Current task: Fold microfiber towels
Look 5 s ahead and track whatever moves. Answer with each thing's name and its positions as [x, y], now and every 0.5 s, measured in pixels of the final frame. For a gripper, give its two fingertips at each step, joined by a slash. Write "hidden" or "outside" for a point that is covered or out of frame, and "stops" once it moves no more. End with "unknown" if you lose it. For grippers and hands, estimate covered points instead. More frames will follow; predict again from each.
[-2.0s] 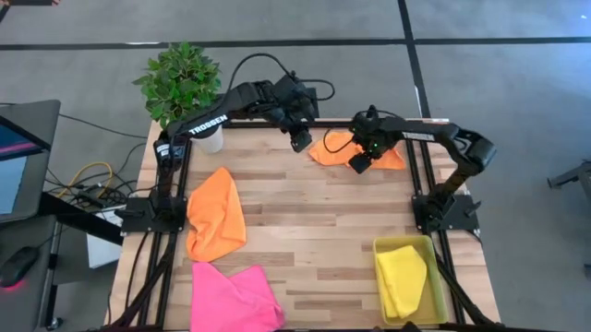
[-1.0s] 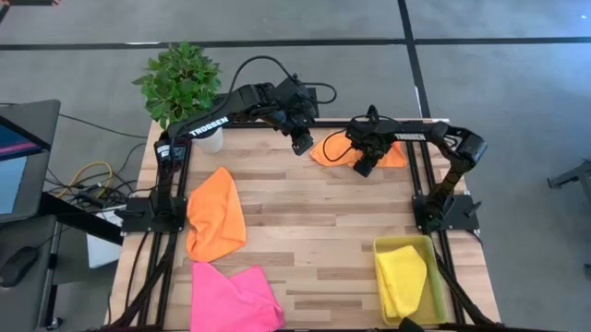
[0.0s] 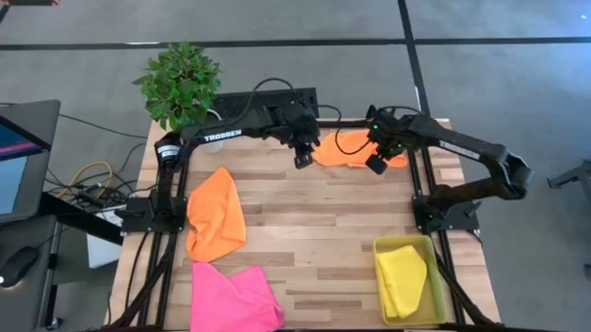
robot's left gripper: [313, 144]/[314, 151] [319, 155]/[321, 162] [313, 147]/[317, 152] [317, 143]/[318, 150] [344, 145]/[345, 153] [352, 140]/[355, 147] [345, 140]/[348, 147] [336, 150]/[339, 158] [329, 154]/[332, 161] [330, 161]/[330, 161] [325, 164]/[325, 164]
robot's right gripper: [380, 152]/[381, 152] [379, 138]/[379, 138] [380, 139]/[380, 139] [379, 128]/[379, 128] stops

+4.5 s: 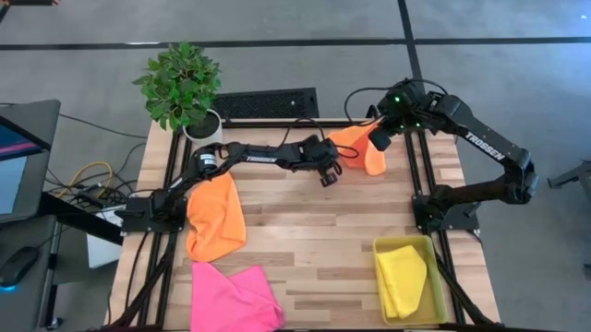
orange microfiber towel: [357, 149] [354, 152] [347, 153] [333, 120] [332, 140] [329, 172] [325, 182] [322, 182] [319, 182] stops
robot's left gripper: [330, 161]/[330, 161] [325, 164]/[325, 164] [304, 141]/[304, 141] [284, 102]/[284, 102] [284, 132]/[284, 132] [280, 175]/[280, 175] [276, 199]/[276, 199] [278, 188]/[278, 188] [280, 174]/[280, 174] [281, 163]/[281, 163] [278, 157]/[281, 161]
robot's right gripper: [378, 126]/[379, 125] [379, 126]/[379, 126] [378, 123]/[378, 122] [381, 94]/[381, 93] [382, 127]/[382, 127] [379, 166]/[379, 166] [376, 190]/[376, 190] [371, 185]/[372, 184] [369, 174]/[369, 174] [368, 171]/[369, 170] [366, 173]/[369, 168]

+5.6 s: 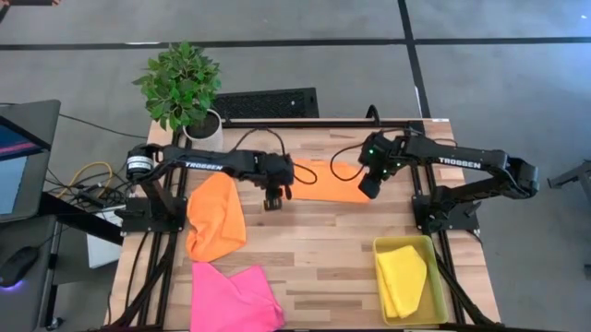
orange microfiber towel: [318, 180] [318, 180] [318, 180] [318, 180] [318, 180] [318, 180] [315, 179] [310, 178] [305, 178] [299, 177] [293, 178]
robot's left gripper: [281, 185]/[282, 192] [281, 193]/[281, 201] [274, 189]/[274, 196] [265, 185]/[267, 192] [273, 184]/[274, 191] [275, 184]/[276, 191] [273, 179]/[276, 186] [277, 181]/[280, 187] [280, 184]/[284, 189] [270, 178]/[275, 184] [256, 171]/[261, 177]
robot's right gripper: [362, 185]/[367, 178] [361, 197]/[361, 189] [359, 204]/[358, 197] [360, 205]/[359, 198] [359, 207]/[359, 200] [360, 200]/[360, 199] [358, 194]/[358, 194] [335, 179]/[335, 179] [320, 180]/[320, 180] [306, 171]/[306, 171] [293, 171]/[293, 171]

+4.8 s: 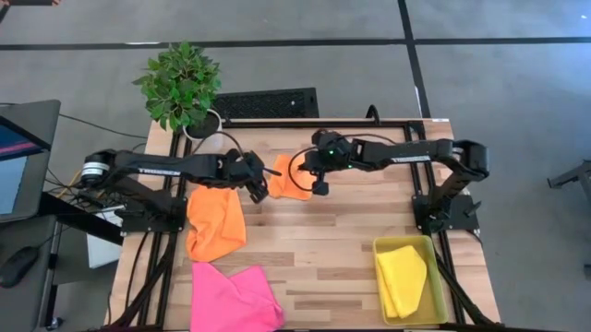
orange microfiber towel: [295, 177] [291, 178] [290, 178] [290, 178] [290, 178] [290, 178] [290, 178] [290, 178] [289, 177] [291, 175] [310, 174]
robot's right gripper: [298, 169]/[298, 169] [284, 171]/[284, 170] [289, 174]/[288, 170] [291, 178]/[290, 166] [313, 191]/[307, 181] [312, 191]/[305, 183] [313, 194]/[306, 186] [313, 195]/[306, 187] [311, 194]/[306, 187] [308, 186]/[308, 185] [320, 189]/[320, 189]

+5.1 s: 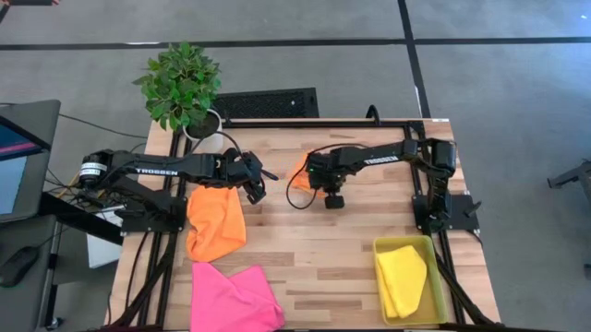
orange microfiber towel: [316, 174] [348, 182] [380, 197] [399, 226] [405, 240] [402, 247] [401, 259] [400, 271] [399, 284] stops
robot's left gripper: [255, 172]/[259, 178] [264, 174]/[268, 180] [277, 172]/[279, 180] [278, 173]/[280, 181] [282, 180]/[284, 187] [283, 187]/[284, 195] [284, 198]/[283, 207] [282, 201]/[282, 209] [282, 201]/[281, 210] [282, 201]/[281, 210] [252, 203]/[254, 210]
robot's right gripper: [327, 190]/[327, 190] [350, 199]/[350, 199] [377, 209]/[377, 209] [400, 245]/[400, 245] [406, 259]/[406, 259] [401, 273]/[401, 273] [397, 281]/[397, 281] [400, 299]/[400, 299] [398, 315]/[398, 314] [395, 315]/[400, 305] [391, 311]/[399, 298]

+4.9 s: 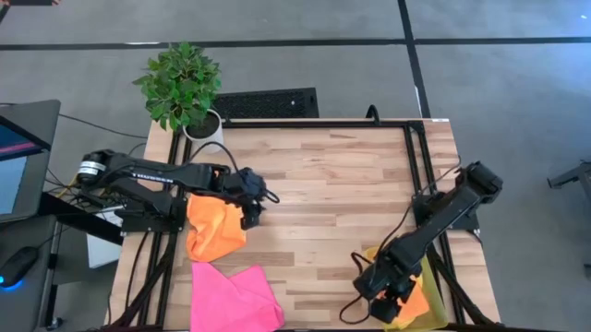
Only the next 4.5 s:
orange microfiber towel: [216, 218] [216, 218] [216, 218] [216, 218] [216, 218] [218, 218] [225, 217] [229, 217] stops
robot's left gripper: [264, 201]/[265, 208] [223, 220]/[228, 225] [227, 232]/[230, 237] [219, 229]/[221, 236] [221, 233]/[222, 235] [241, 232]/[241, 232] [275, 214]/[275, 214] [318, 207]/[318, 207] [303, 204]/[303, 204] [266, 223]/[266, 223]
robot's right gripper: [396, 317]/[404, 303] [364, 275]/[372, 264] [354, 258]/[360, 245] [354, 257]/[359, 245] [354, 257]/[359, 245] [353, 255]/[359, 243] [349, 248]/[354, 235] [349, 246]/[354, 233] [351, 249]/[355, 236] [345, 248]/[345, 232]

